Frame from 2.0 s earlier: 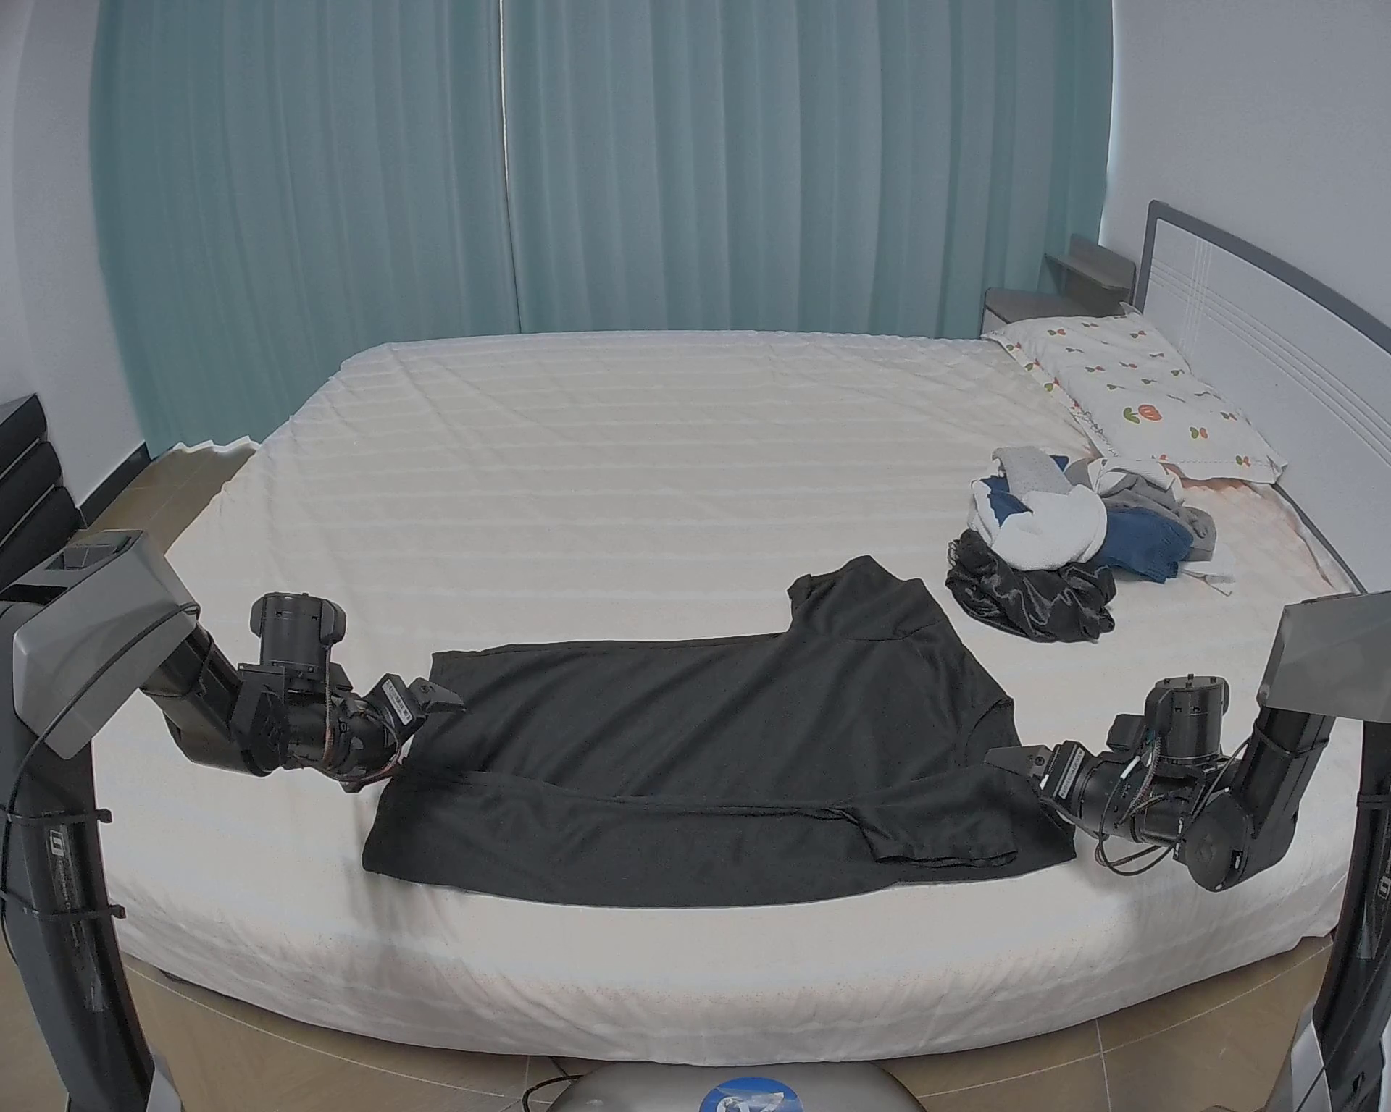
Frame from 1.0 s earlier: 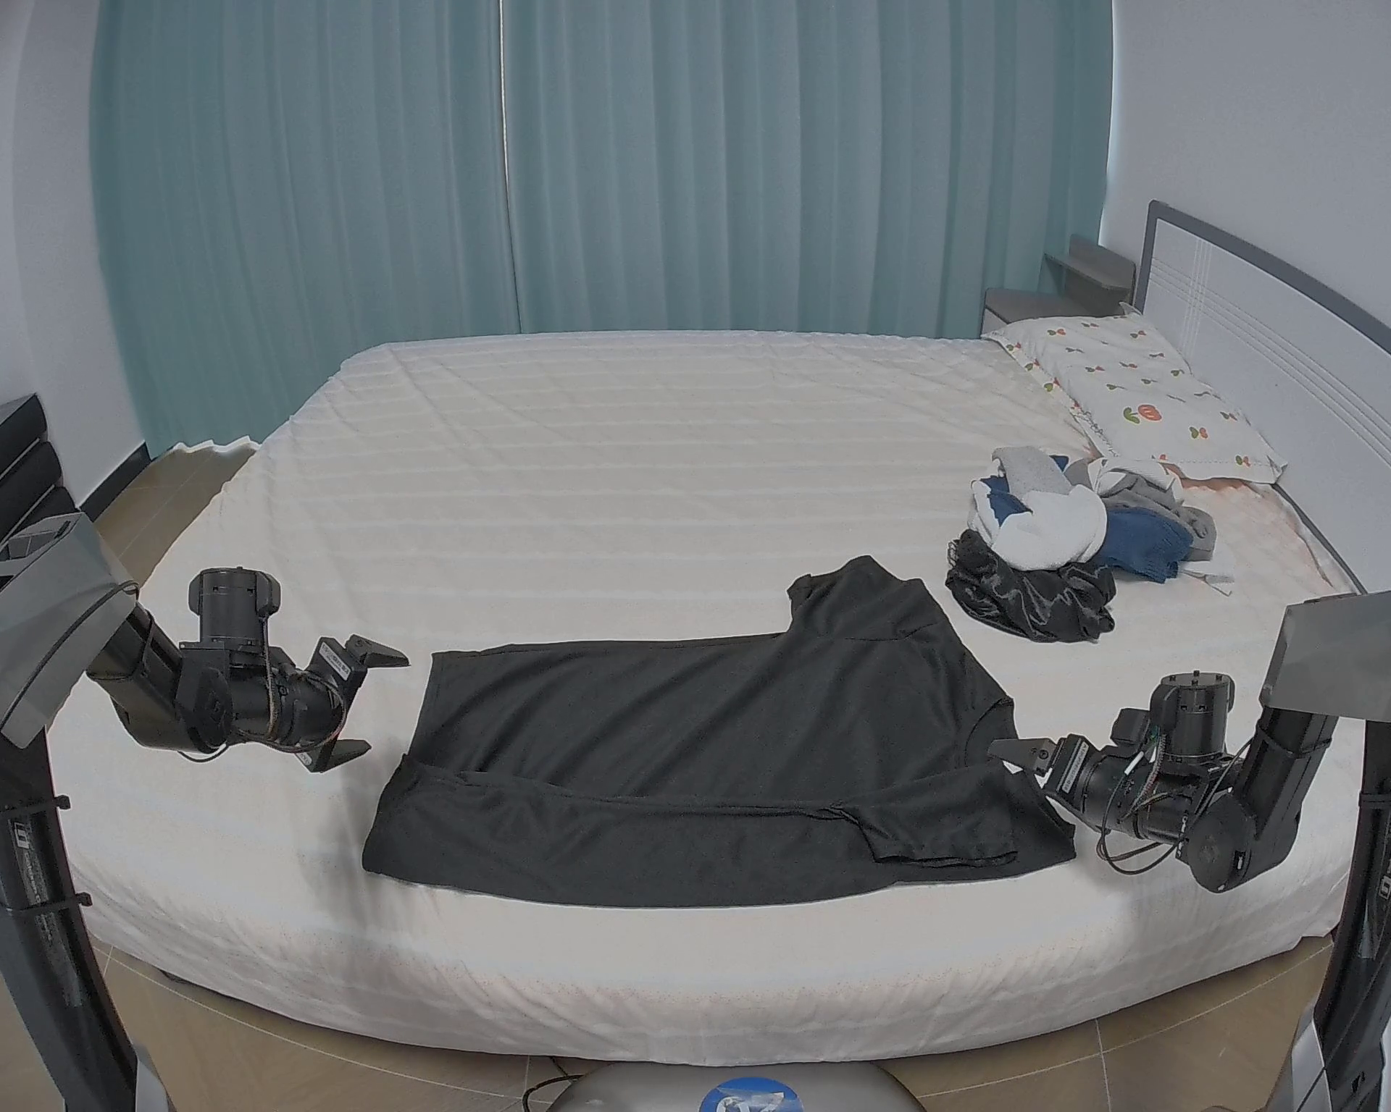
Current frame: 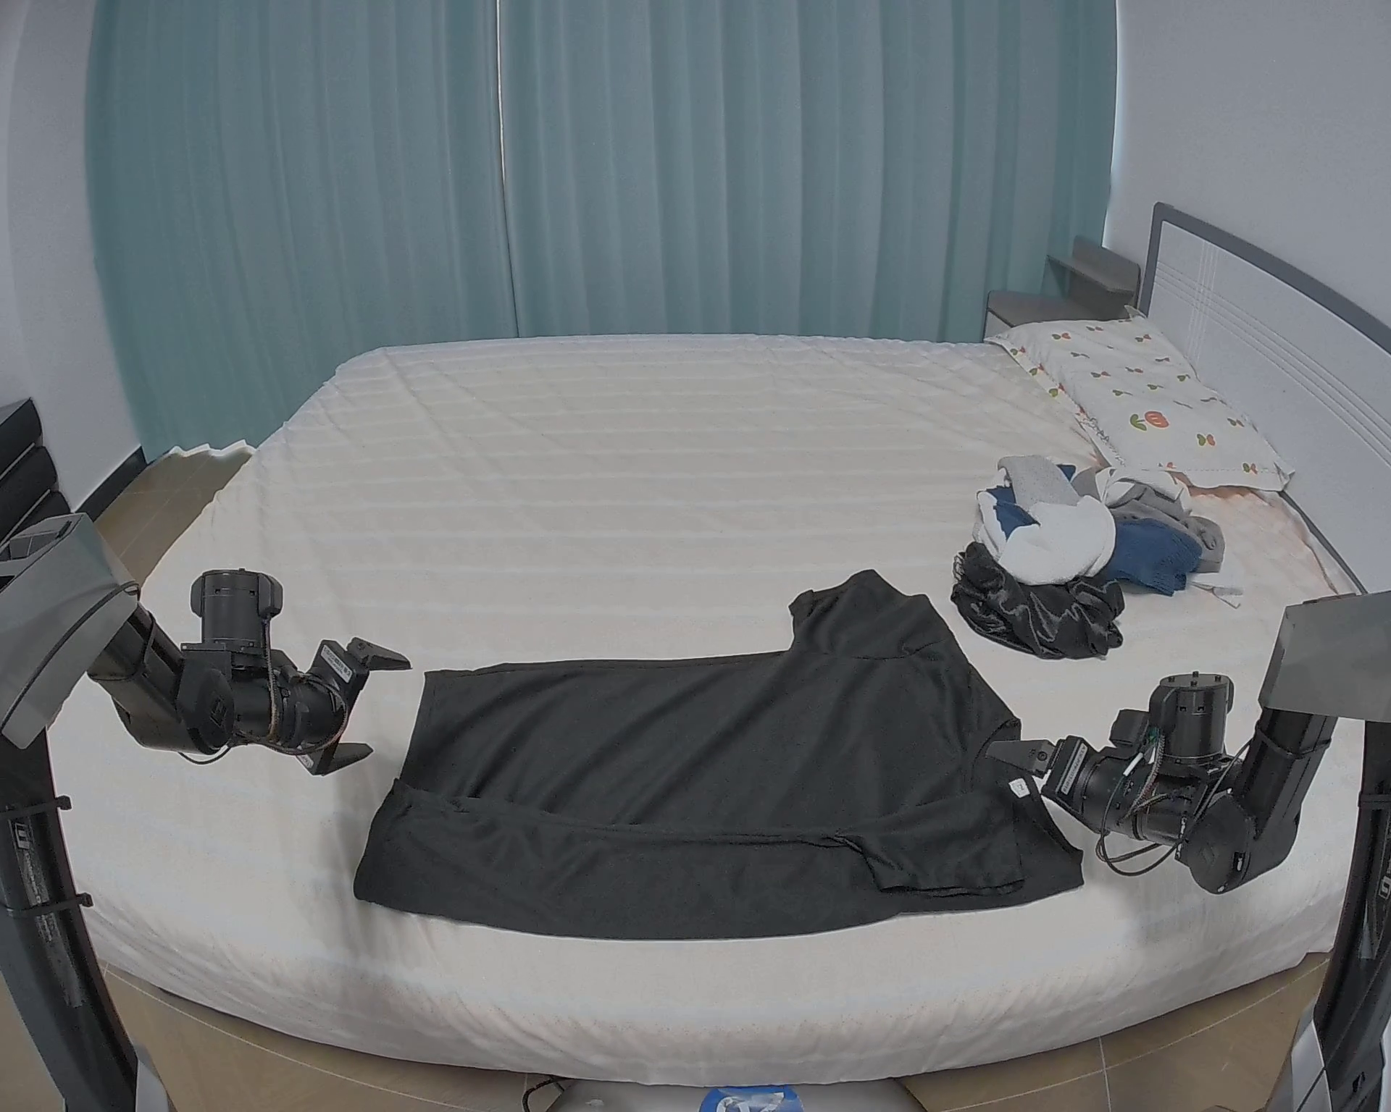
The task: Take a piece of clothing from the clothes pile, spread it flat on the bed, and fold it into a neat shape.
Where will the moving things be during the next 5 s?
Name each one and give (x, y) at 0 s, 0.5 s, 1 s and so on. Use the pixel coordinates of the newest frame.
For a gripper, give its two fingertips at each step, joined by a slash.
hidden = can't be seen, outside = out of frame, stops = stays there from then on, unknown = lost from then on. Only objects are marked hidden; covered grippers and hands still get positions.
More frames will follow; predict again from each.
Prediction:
robot's left gripper: (370, 745)/(407, 664) (376, 783)/(430, 726) (385, 802)/(446, 771) (410, 813)/(418, 809) (400, 815)/(404, 813) (399, 815)/(403, 812) (400, 816)/(404, 813) (400, 818)/(404, 816) (400, 824)/(405, 821) (386, 832)/(419, 814) (376, 829)/(430, 782)
robot's right gripper: (994, 742)/(1045, 782) (995, 748)/(1046, 787) (994, 752)/(1046, 791) (993, 759)/(1047, 794) (978, 763)/(1037, 786) (968, 794)/(1026, 806) (1003, 799)/(1008, 800) (1012, 762)/(1015, 763) (1006, 758)/(1009, 759) (980, 752)/(1031, 765) (988, 732)/(1039, 772)

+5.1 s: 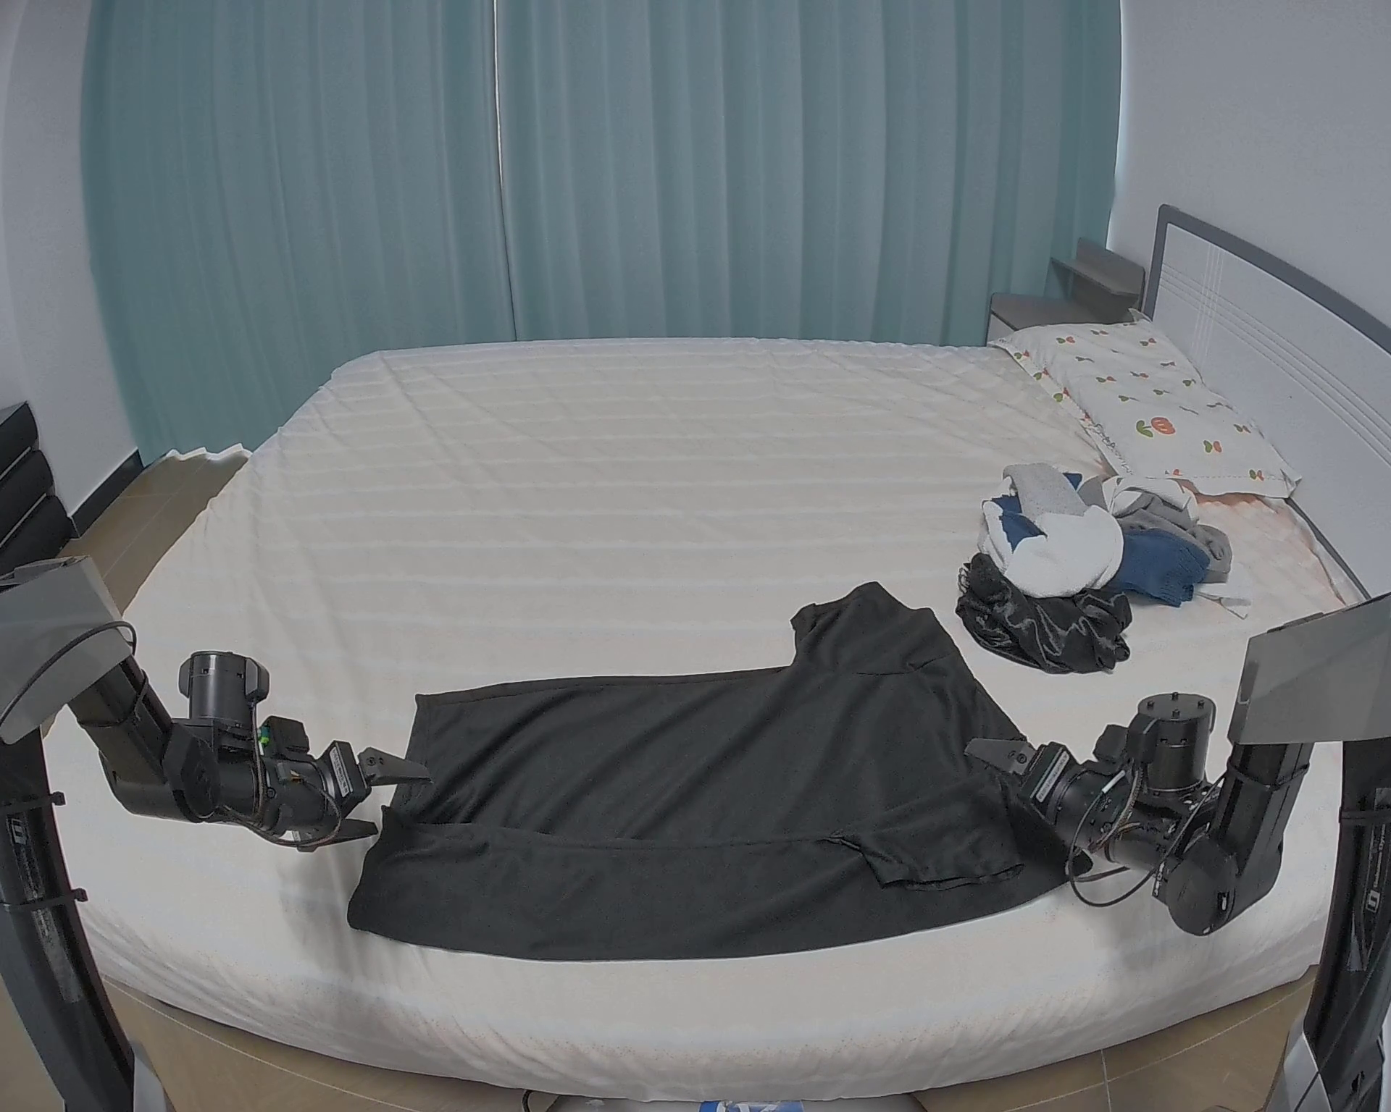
robot's right gripper: (974, 740)/(1021, 791) (921, 819)/(971, 876) (921, 832)/(975, 887) (930, 836)/(972, 875) (953, 852)/(956, 855) (968, 865)/(971, 867) (952, 867)/(1002, 895) (980, 774)/(1039, 824) (991, 753)/(1044, 806) (968, 756)/(1018, 805) (1001, 775)/(1003, 778)

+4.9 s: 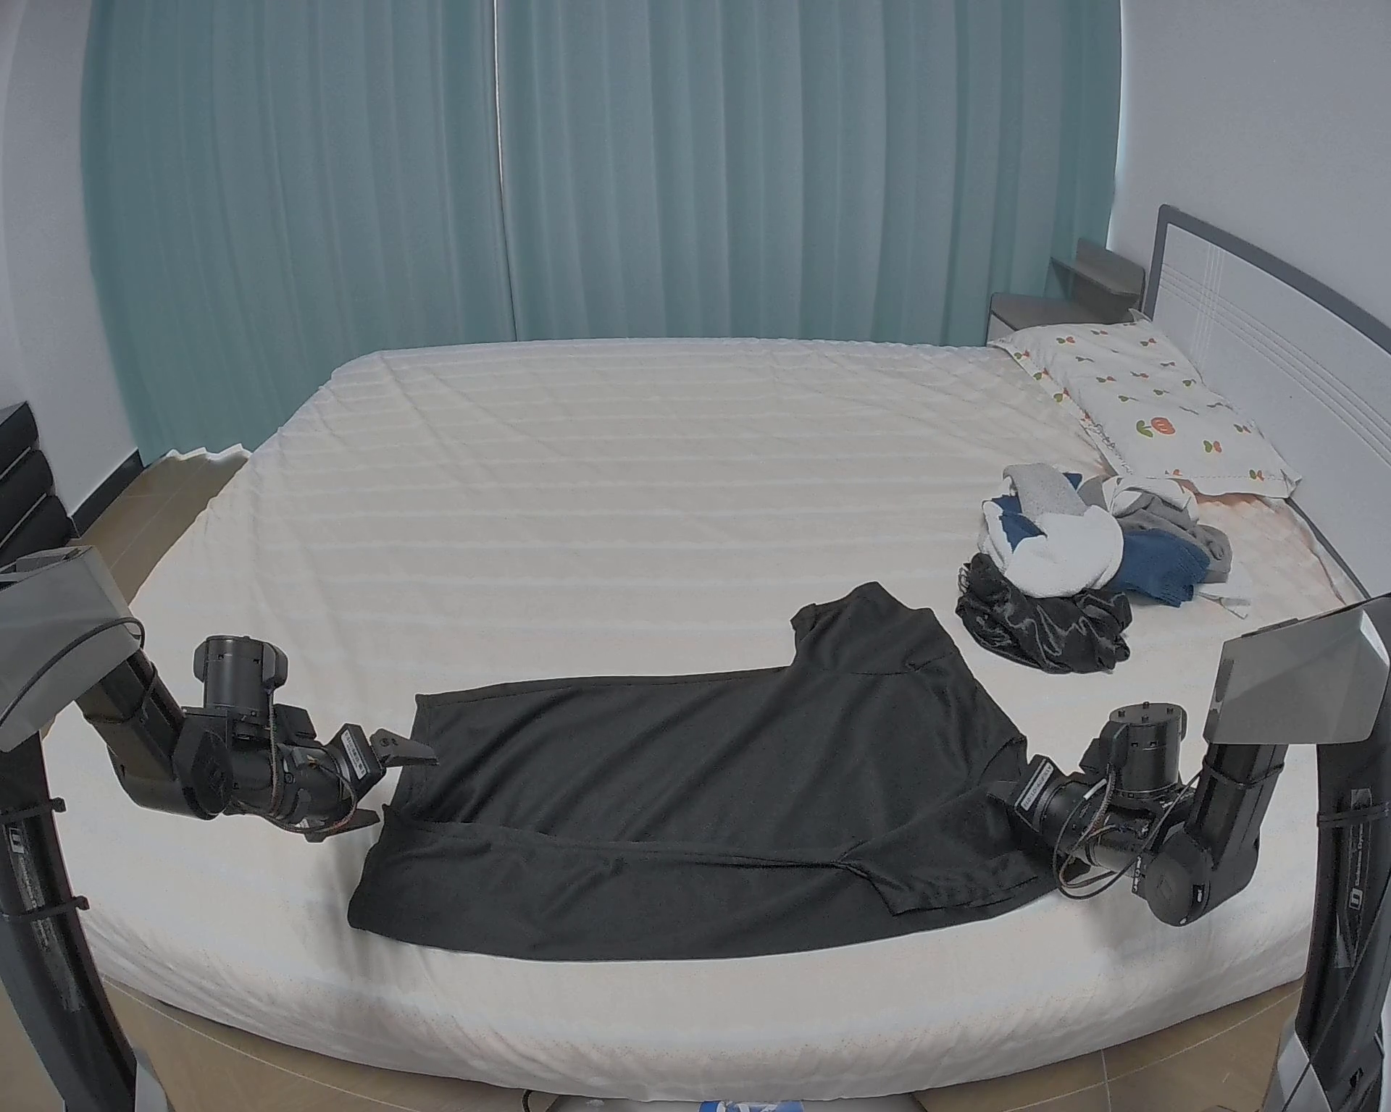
robot's left gripper: (379, 813)/(434, 757) (375, 817)/(436, 767) (398, 803)/(402, 801) (383, 812)/(387, 809) (353, 830)/(423, 789) (352, 821)/(420, 777) (354, 787)/(412, 726) (382, 715)/(436, 656) (409, 715)/(462, 662) (433, 707)/(437, 703) (420, 687)/(424, 682)
robot's right gripper: (996, 781)/(999, 784) (1012, 769)/(1014, 772) (1012, 773)/(1014, 775) (1013, 770)/(1016, 772) (1003, 729)/(1046, 779) (1050, 698)/(1086, 760) (1039, 705)/(1077, 765) (1029, 721)/(1068, 780) (1027, 727)/(1067, 785) (1026, 722)/(1066, 780) (990, 677)/(1045, 719)

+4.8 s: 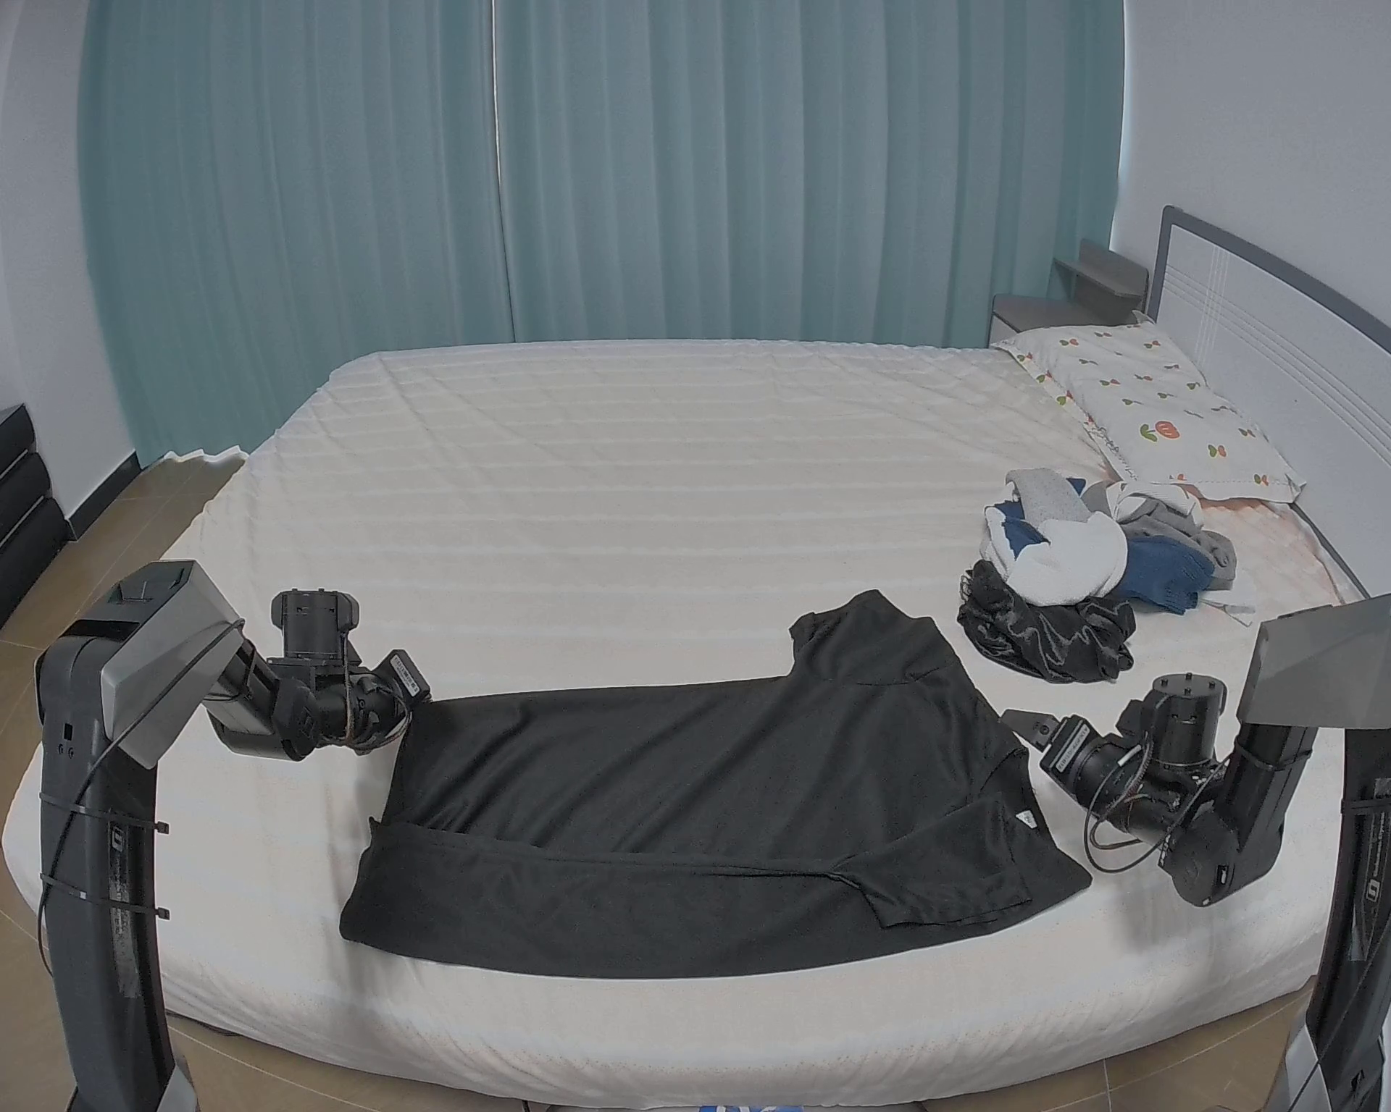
black T-shirt: (739, 819) (737, 816) (737, 814) (737, 814) (735, 813) (725, 807) (715, 797) (715, 814) (715, 830) (715, 842) (715, 854)
robot's left gripper: (424, 698)/(428, 694) (417, 684)/(421, 680) (417, 692)/(420, 687) (417, 695)/(420, 691) (416, 694)/(419, 689) (409, 665)/(412, 661) (387, 653)/(390, 648) (392, 665)/(395, 660) (391, 693)/(394, 689) (388, 728)/(392, 725) (385, 793)/(390, 793)
robot's right gripper: (1009, 709)/(1058, 759) (951, 624)/(1011, 659) (917, 627)/(976, 645) (914, 617)/(971, 635) (944, 624)/(947, 625) (962, 608)/(965, 609) (970, 597)/(973, 599) (980, 634)/(982, 636) (991, 672)/(994, 674) (1002, 733)/(1005, 734) (1011, 788)/(1015, 788)

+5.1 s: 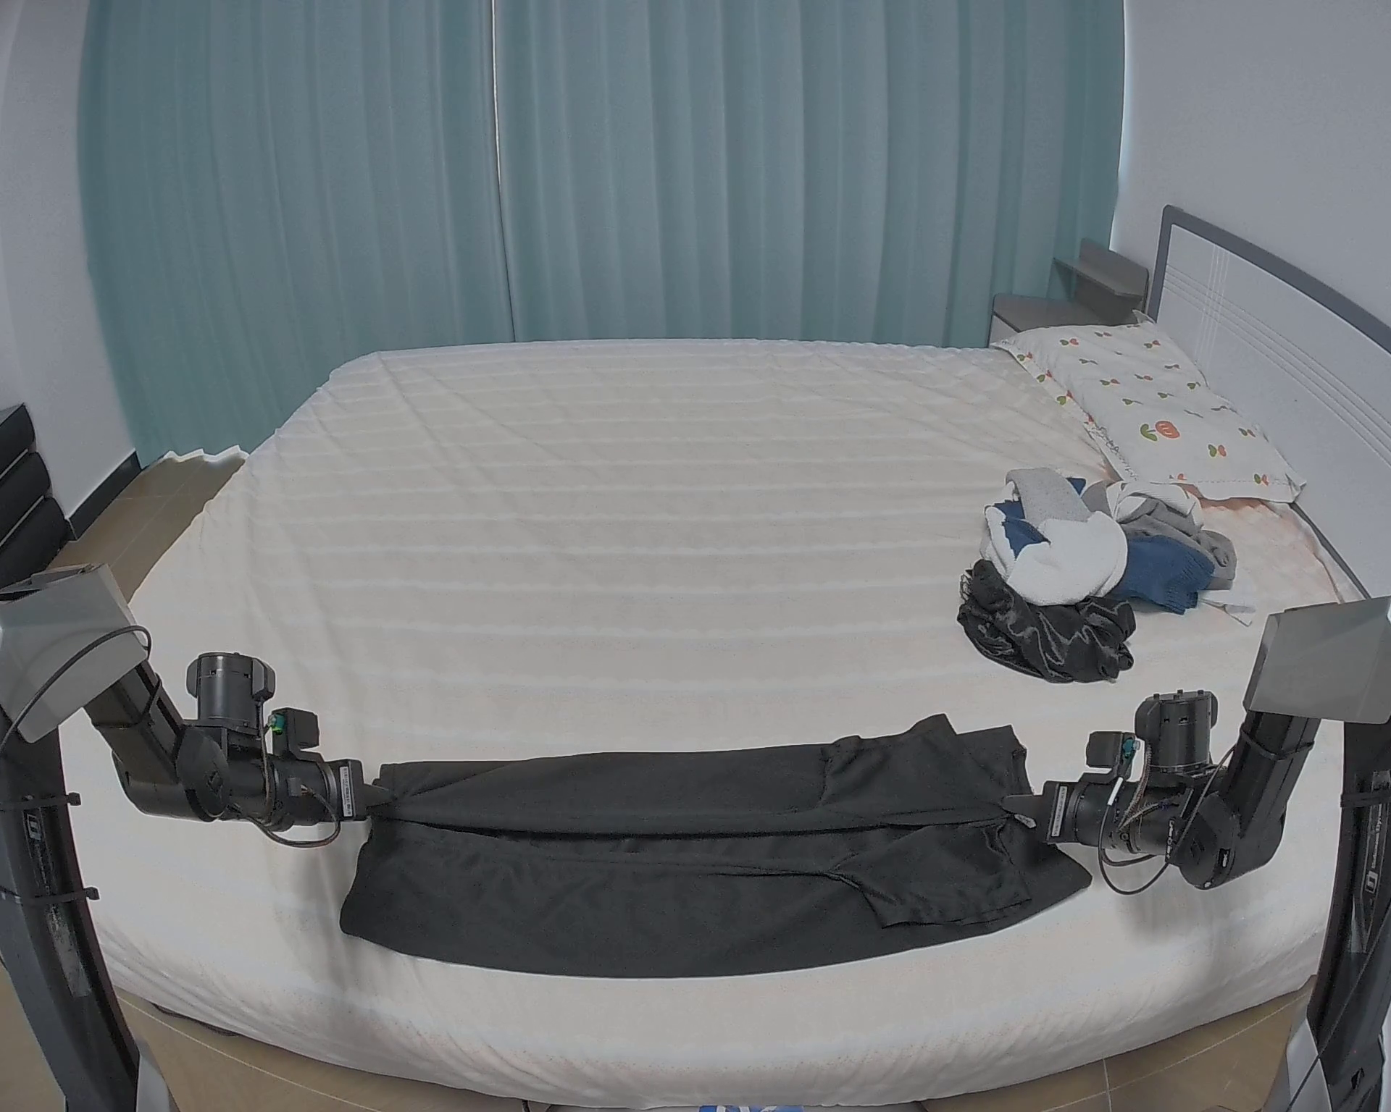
robot's left gripper: (384, 795)/(389, 794) (360, 800)/(415, 795) (345, 776)/(407, 749) (383, 773)/(447, 733) (391, 765)/(430, 741) (394, 741)/(397, 739) (386, 731)/(389, 728) stops
robot's right gripper: (1012, 793)/(1015, 793) (991, 798)/(1031, 800) (1008, 725)/(1058, 756) (999, 703)/(1037, 752) (995, 704)/(1034, 753) (990, 701)/(1029, 750) (989, 696)/(1028, 745) (991, 685)/(1031, 735) (975, 704)/(1016, 751) (1004, 714)/(1007, 717) (1015, 701)/(1017, 705)

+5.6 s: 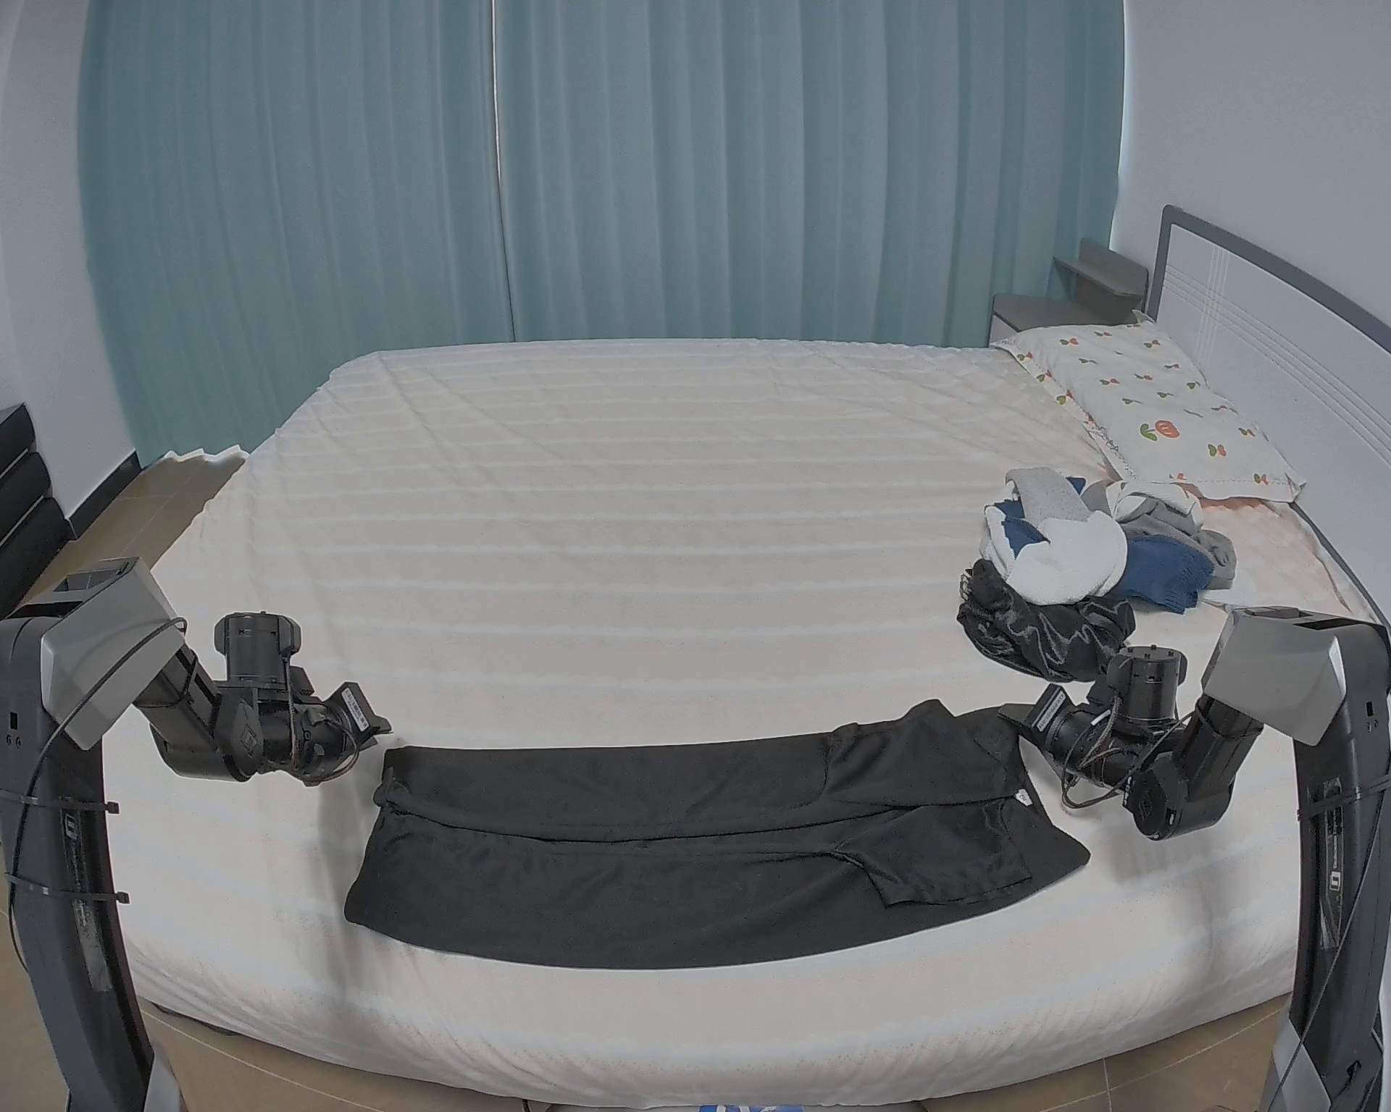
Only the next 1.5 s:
black T-shirt: (713, 843) (713, 843) (713, 827) (713, 814)
robot's left gripper: (375, 737)/(389, 725) (353, 755)/(411, 703) (367, 749)/(434, 695) (368, 775)/(432, 715)
robot's right gripper: (1009, 702)/(1018, 714) (1006, 674)/(1044, 728) (1000, 682)/(1042, 739) (987, 691)/(1030, 747)

